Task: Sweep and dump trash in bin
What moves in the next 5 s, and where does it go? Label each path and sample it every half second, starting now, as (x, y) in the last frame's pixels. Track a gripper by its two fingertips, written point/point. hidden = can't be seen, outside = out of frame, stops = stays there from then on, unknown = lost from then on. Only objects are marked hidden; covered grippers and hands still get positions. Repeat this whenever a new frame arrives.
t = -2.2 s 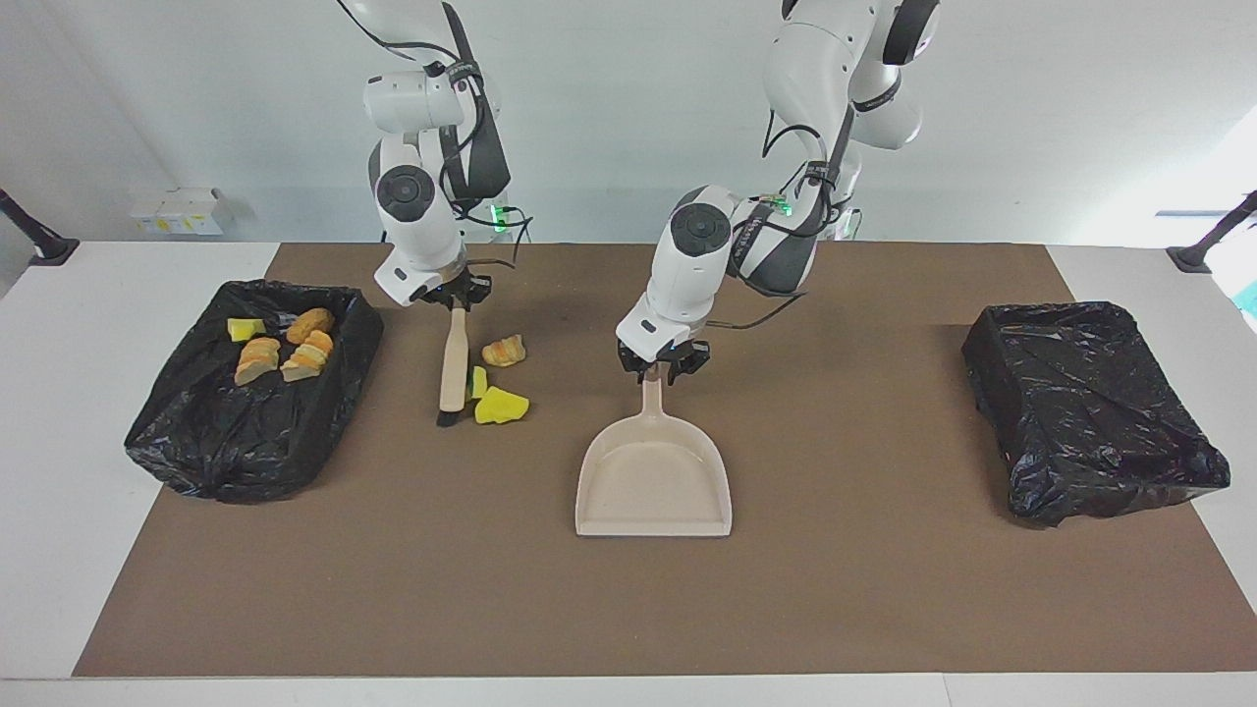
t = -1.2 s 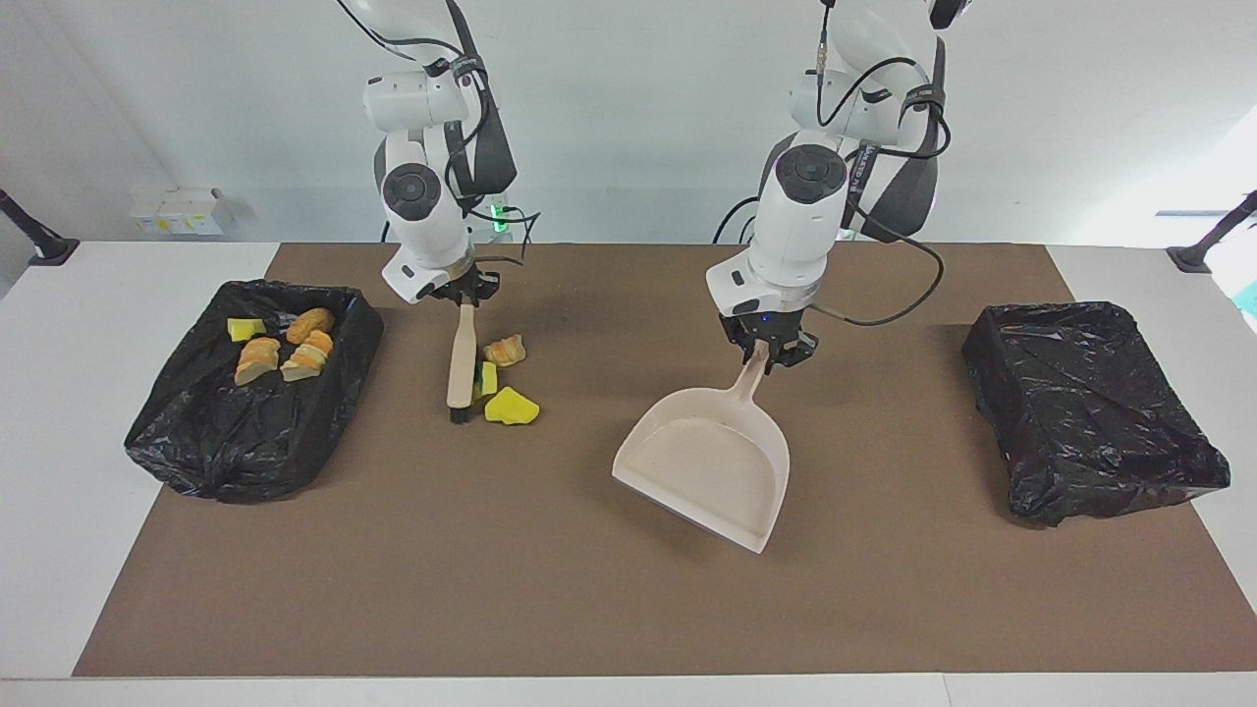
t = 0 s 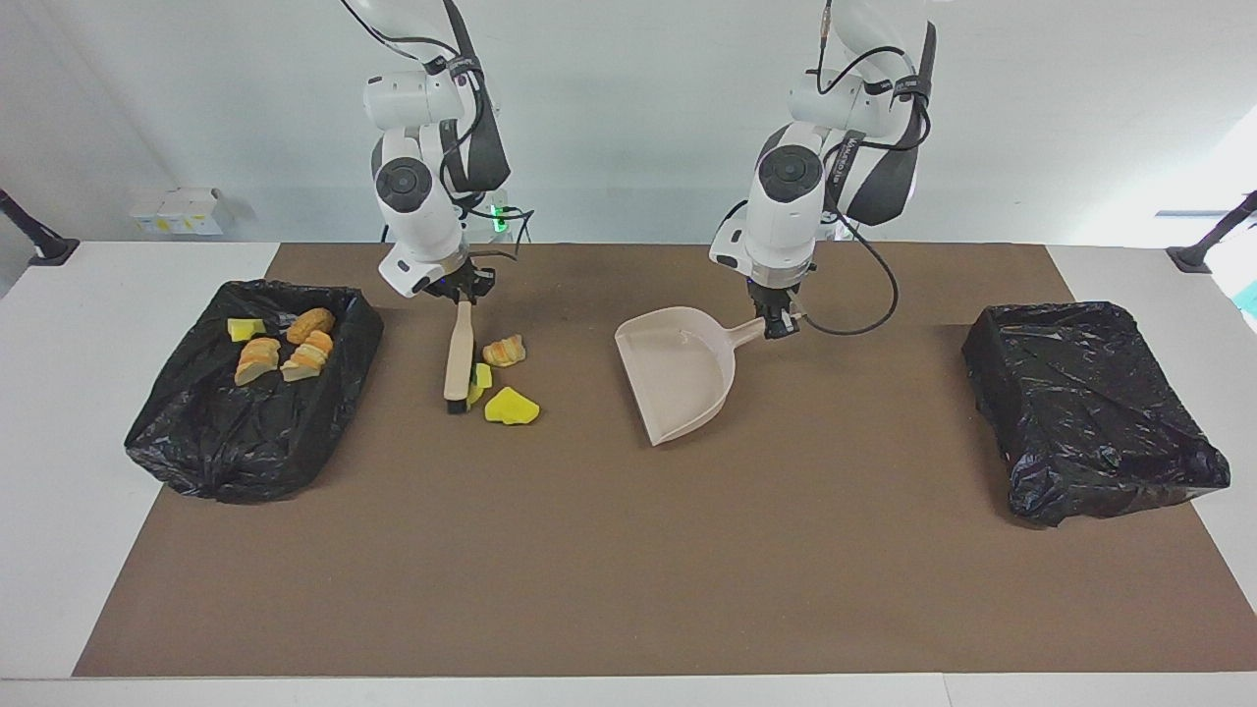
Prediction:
wooden hand brush: (460, 353) (502, 357) (567, 361) (631, 354) (623, 329) (571, 304) (564, 281) (562, 306) (564, 348) (568, 359) (555, 397)
piece of bread: (505, 350) (534, 346) (570, 340) (570, 340) (570, 340) (570, 340) (565, 340) (569, 353) (587, 403) (615, 418) (613, 415)
yellow sponge piece: (511, 407) (532, 418) (573, 433) (597, 434) (597, 434) (597, 434) (597, 434) (597, 434) (598, 435) (605, 441) (617, 445)
yellow and green sponge piece: (479, 383) (522, 386) (589, 391) (657, 386) (648, 364) (585, 343) (563, 322) (568, 332) (580, 377) (598, 395) (588, 424)
robot's right gripper: (462, 301)/(475, 301) (500, 305)/(512, 306) (573, 312)/(586, 313) (639, 298)/(652, 297) (617, 267)/(631, 266) (594, 248)/(606, 252) (595, 233)/(604, 240) (594, 268)/(604, 274) (591, 300)/(602, 304) (556, 306)/(570, 305) (521, 343)/(535, 340)

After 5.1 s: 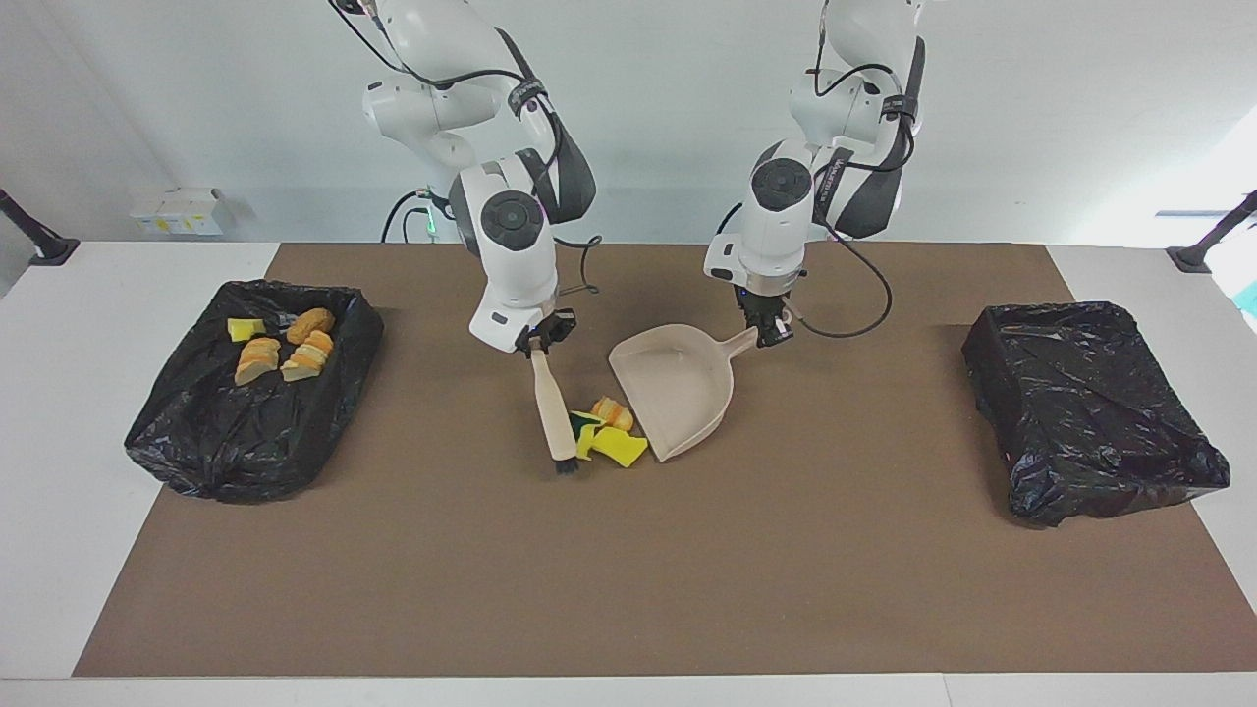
beige dustpan: (674, 385) (674, 386) (674, 388) (683, 402) (697, 414) (745, 433) (857, 451) (990, 440) (1121, 400) (1161, 371) (1175, 349)
wooden hand brush: (552, 407) (607, 391) (650, 356) (632, 330) (624, 322) (610, 313) (625, 292) (648, 290) (660, 297) stops
piece of bread: (613, 414) (683, 386) (699, 363) (701, 369) (709, 379) (746, 398) (839, 419) (955, 406) (1083, 364) (1131, 336) (1155, 314)
yellow sponge piece: (621, 446) (647, 443) (674, 431) (696, 438) (714, 449) (771, 467) (888, 489) (1021, 478) (1149, 429) (1186, 397) (1198, 373)
yellow and green sponge piece: (585, 432) (636, 419) (675, 393) (649, 380) (651, 391) (691, 419) (789, 449) (911, 442) (1039, 389) (1079, 356) (1094, 333)
robot's left gripper: (752, 333)/(761, 346) (752, 333)/(762, 346) (750, 333)/(760, 345) (745, 332)/(758, 343) (745, 335)/(759, 344) (768, 342)/(785, 348) (851, 355)/(870, 359) (959, 339)/(981, 342) (1100, 295)/(1123, 299) (1154, 268)/(1178, 272) (1191, 247)/(1217, 251)
robot's right gripper: (529, 354)/(543, 351) (575, 353)/(588, 348) (619, 313)/(631, 307) (596, 279)/(609, 273) (594, 273)/(607, 267) (591, 255)/(606, 254) (616, 242)/(630, 242) (635, 245)/(648, 244) (653, 258)/(665, 257) (636, 247)/(679, 247) (597, 236)/(651, 234)

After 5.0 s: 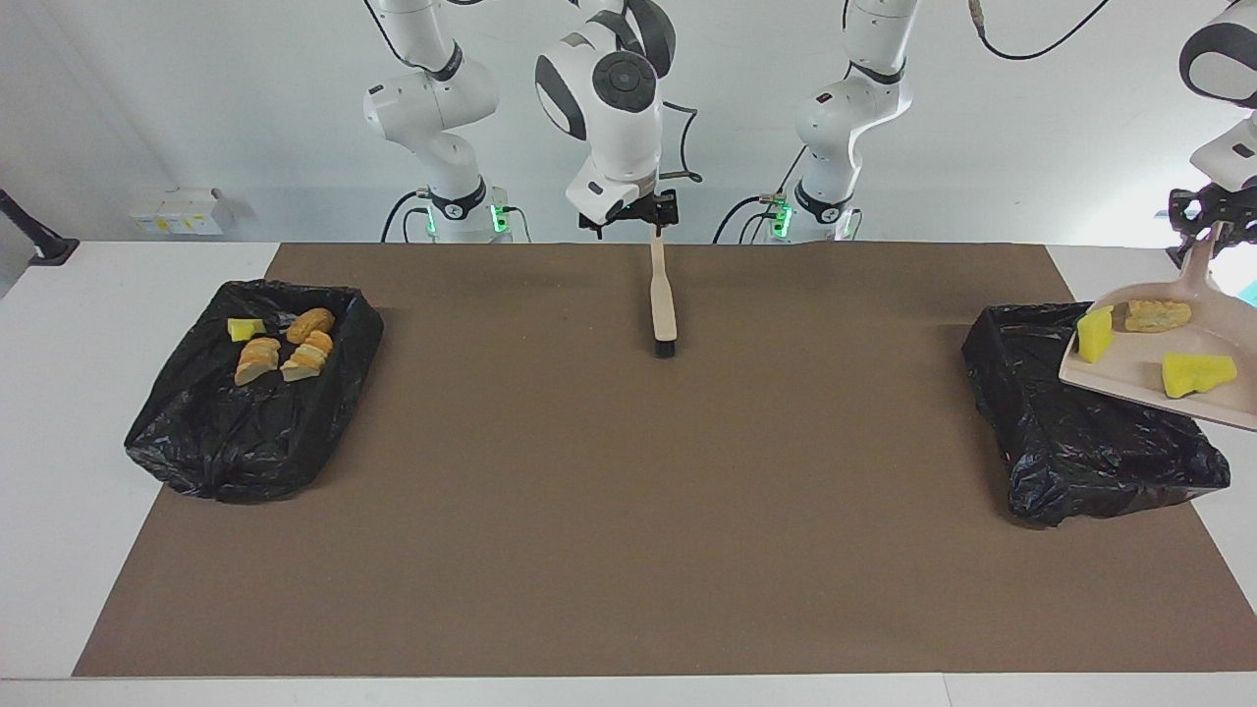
beige dustpan: (1175, 350) (1185, 343) (1199, 341) (1210, 340) (1235, 339) (1195, 357) (1069, 385) (884, 400) (714, 427) (668, 451) (658, 460)
piece of bread: (1155, 314) (1148, 313) (1110, 337) (1097, 378) (1099, 370) hidden (1098, 365) stops
yellow sponge piece: (1198, 373) (1187, 365) (1156, 368) (1133, 409) (1139, 414) hidden (1139, 414) stops
yellow and green sponge piece: (1094, 334) (1094, 334) (1063, 359) (1038, 356) stops
robot's left gripper: (1189, 247)/(1215, 252) (1228, 233)/(1255, 238) (1255, 230)/outside outside outside outside (1100, 268)/(1128, 273) (854, 294)/(876, 294) (694, 333)/(713, 334) (652, 365)/(670, 365) (641, 379)/(658, 380)
robot's right gripper: (600, 236)/(653, 234) (532, 250)/(590, 239) (480, 262)/(542, 256) (390, 271)/(457, 271) (289, 271)/(356, 281) (280, 266)/(352, 271) (284, 264)/(355, 269) (296, 273)/(365, 276) stops

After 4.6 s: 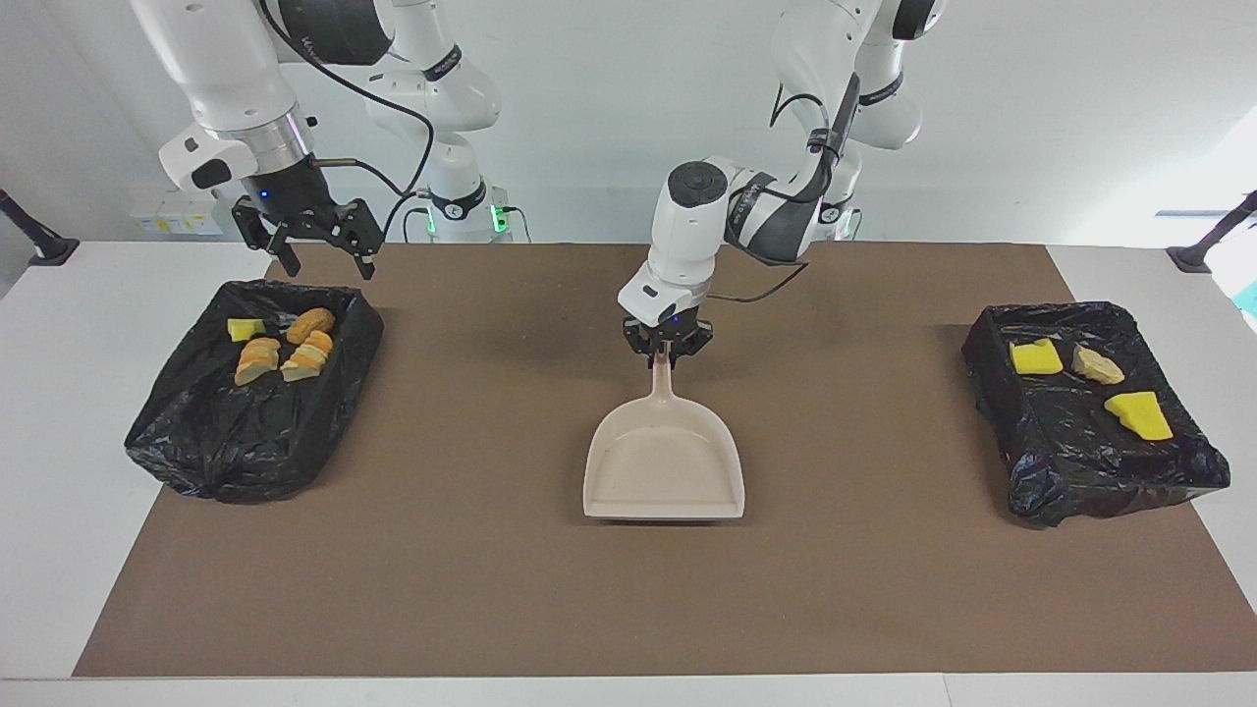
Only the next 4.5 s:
robot's left gripper: (651, 367)/(668, 367) (641, 380)/(659, 381) (651, 382)/(704, 384) (748, 366)/(805, 366) (870, 330)/(930, 332) (922, 290)/(985, 291) (968, 240)/(1035, 243) (973, 234)/(1041, 236) stops

